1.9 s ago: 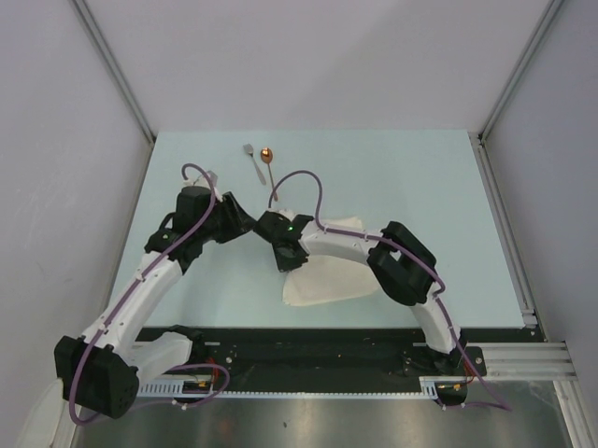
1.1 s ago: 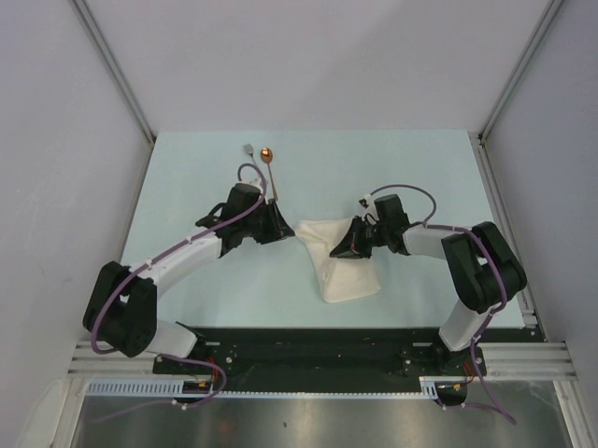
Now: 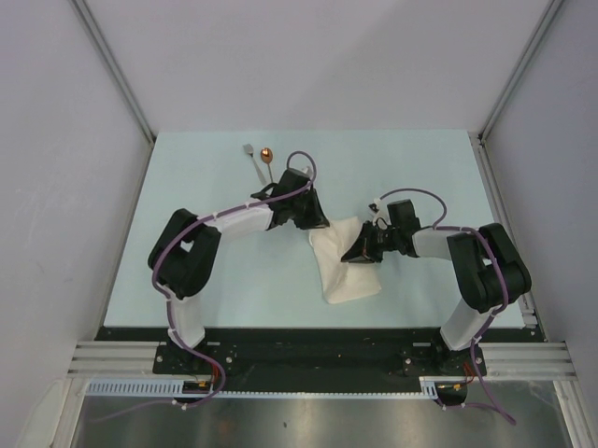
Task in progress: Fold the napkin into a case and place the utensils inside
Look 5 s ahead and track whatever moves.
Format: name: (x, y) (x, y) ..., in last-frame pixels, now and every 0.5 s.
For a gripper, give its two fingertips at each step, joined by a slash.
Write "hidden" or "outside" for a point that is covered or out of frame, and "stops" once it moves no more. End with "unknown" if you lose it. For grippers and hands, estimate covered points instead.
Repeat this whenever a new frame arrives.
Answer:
robot's left gripper: (326, 226)/(329, 225) (334, 234)/(336, 233) (334, 233)/(337, 232) (325, 222)/(335, 221) (316, 230)/(317, 229) (327, 232)/(328, 232) (329, 232)/(329, 232) (329, 234)/(329, 234) (330, 233)/(330, 233) (326, 229)/(335, 228) (309, 206)/(315, 205)
robot's right gripper: (343, 260)/(343, 260) (337, 267)/(342, 269) (335, 271)/(343, 274) (331, 269)/(331, 269) (330, 268)/(330, 268) (330, 268)/(335, 270) (331, 273)/(340, 274) (326, 291)/(329, 292) (321, 298)/(324, 299) (333, 263)/(337, 264) (331, 236)/(334, 237)

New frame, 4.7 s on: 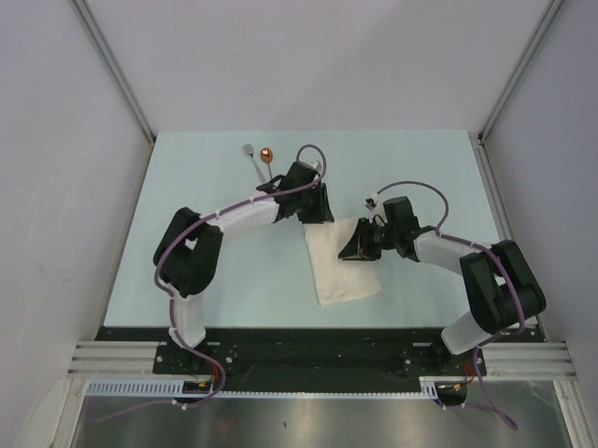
robot's left gripper: (324, 221)/(332, 220) (305, 212)/(313, 211) (305, 220)/(314, 221) (315, 220)/(323, 221) (314, 221)/(319, 223) (315, 222)/(320, 224) (316, 225)/(318, 226) (319, 226)/(319, 226) (322, 228)/(322, 228) (315, 224)/(320, 224) (311, 223)/(317, 223)
robot's right gripper: (339, 256)/(342, 257) (328, 233)/(330, 234) (325, 228)/(327, 229) stops

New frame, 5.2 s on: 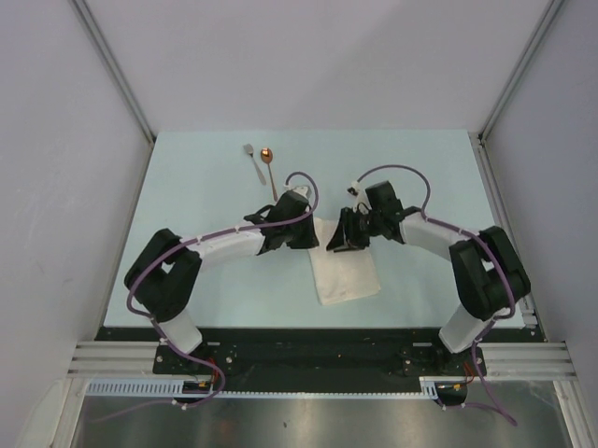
white cloth napkin: (341, 260) (341, 260) (341, 260) (340, 260) (337, 260) (333, 260) (331, 261) (325, 263) (315, 265) (308, 266) (304, 267)
robot's left gripper: (315, 243)/(318, 243) (347, 262)/(362, 267) (374, 277)/(392, 286) (370, 282)/(377, 285) (352, 281)/(352, 281) (353, 286)/(353, 286) (353, 291)/(353, 291) (347, 291)/(347, 291) (324, 291)/(324, 291) (310, 294)/(310, 294) (303, 295)/(305, 295)
robot's right gripper: (328, 248)/(334, 250) (386, 248)/(405, 260) (423, 249)/(440, 270) (411, 252)/(427, 271) (367, 247)/(383, 261) (349, 237)/(360, 246) (354, 228)/(356, 230) (348, 228)/(349, 228) (329, 227)/(329, 227) (315, 229)/(315, 229) (316, 230)/(316, 230)

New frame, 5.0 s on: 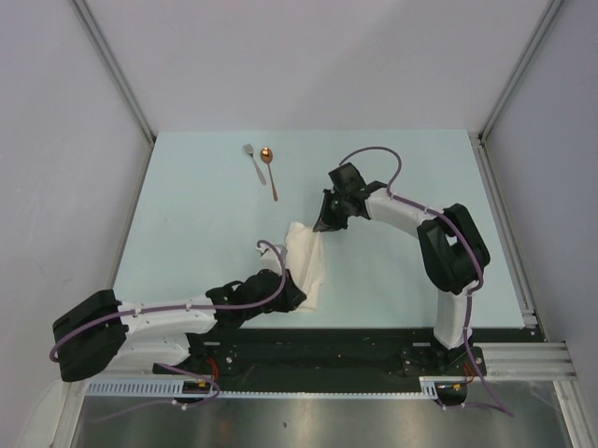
robot's left gripper: (303, 295)/(305, 295) (294, 290)/(307, 292) (293, 240)/(294, 240) (308, 239)/(309, 239) (303, 239)/(305, 238) (285, 242)/(286, 242) (290, 245)/(290, 245) (302, 227)/(302, 227) (307, 229)/(307, 229) (293, 222)/(295, 222) (295, 239)/(296, 239)
robot's right gripper: (316, 230)/(316, 230) (313, 230)/(313, 230) (313, 228)/(313, 228) (312, 227)/(312, 228) (305, 228)/(305, 228) (303, 226)/(303, 226) (306, 226)/(306, 226) (312, 225)/(312, 225) (308, 224)/(308, 224) stops

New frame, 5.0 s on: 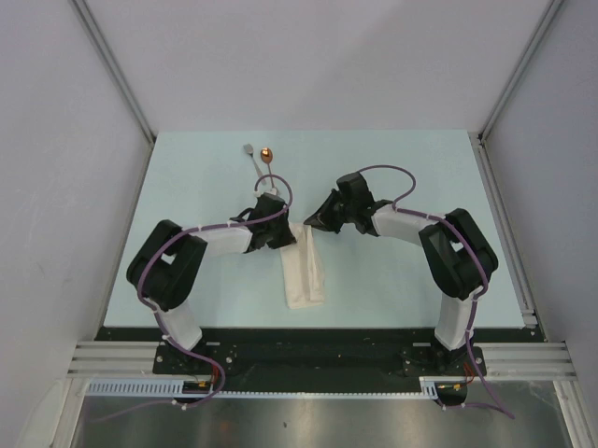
robot's left gripper: (294, 240)/(294, 240) (300, 236)/(300, 236) (285, 232)/(286, 232) (278, 246)/(278, 246) (269, 247)/(278, 244) (280, 248)/(291, 246) (280, 249)/(280, 248) stops
robot's right gripper: (306, 223)/(306, 223) (299, 223)/(299, 223) (297, 223)/(297, 223) (289, 227)/(289, 227) (286, 230)/(286, 231) (285, 230)/(285, 230) (282, 226)/(291, 237) (298, 239)/(304, 242) (293, 286)/(294, 286) (285, 282)/(288, 282) (292, 272)/(299, 275)

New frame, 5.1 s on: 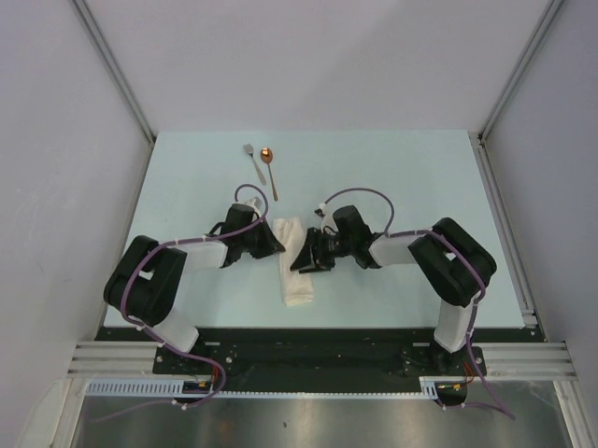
robot's left gripper: (283, 249)/(284, 249) (284, 251)/(284, 251) (284, 250)/(284, 250) (282, 251)/(284, 249) (270, 221)/(273, 221) (272, 231)/(278, 230) (269, 228)/(277, 228) (275, 229)/(280, 230) (278, 226)/(278, 226) stops
robot's right gripper: (291, 268)/(299, 270) (285, 223)/(296, 225) (284, 232)/(291, 233) (284, 230)/(284, 230) (285, 228)/(285, 228) (285, 227)/(285, 227) (287, 228)/(287, 228) (286, 228)/(286, 228) (286, 230)/(286, 230) (280, 233)/(280, 233) (286, 230)/(289, 232)

